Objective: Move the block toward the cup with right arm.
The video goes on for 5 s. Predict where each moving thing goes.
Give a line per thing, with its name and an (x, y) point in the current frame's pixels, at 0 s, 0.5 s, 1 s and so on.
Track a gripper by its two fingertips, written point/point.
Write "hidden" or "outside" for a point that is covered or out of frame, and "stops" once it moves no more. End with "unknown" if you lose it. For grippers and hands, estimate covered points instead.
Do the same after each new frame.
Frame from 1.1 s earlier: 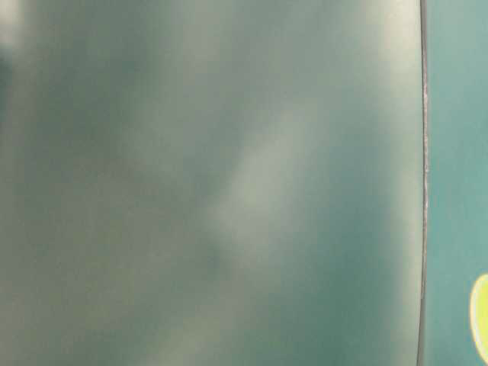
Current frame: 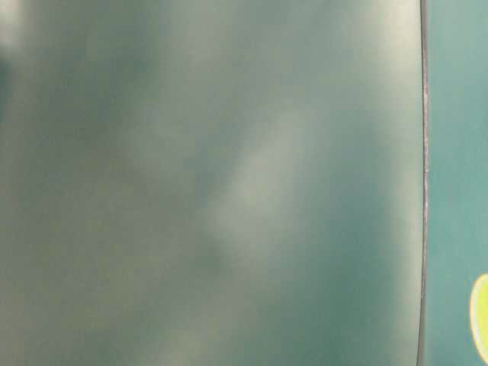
orange block: hidden hidden hidden hidden hidden hidden hidden hidden hidden (323, 91) (302, 169)
robot gripper: outside outside outside outside outside outside outside outside outside (325, 97)/(321, 89) (303, 175)/(300, 168)

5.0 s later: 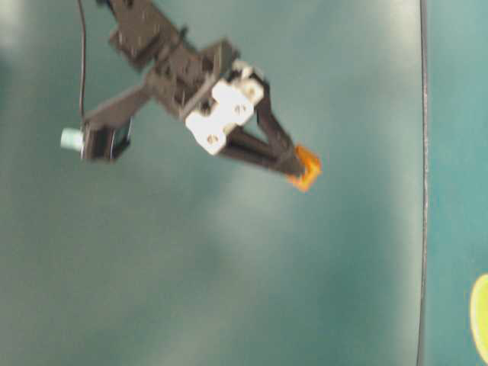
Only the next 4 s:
orange block: (302, 167) (288, 276) (299, 309) (303, 313) stops
robot gripper: (303, 173)/(300, 165) (290, 283)/(288, 273) (303, 316)/(299, 307) (305, 321)/(301, 310) stops

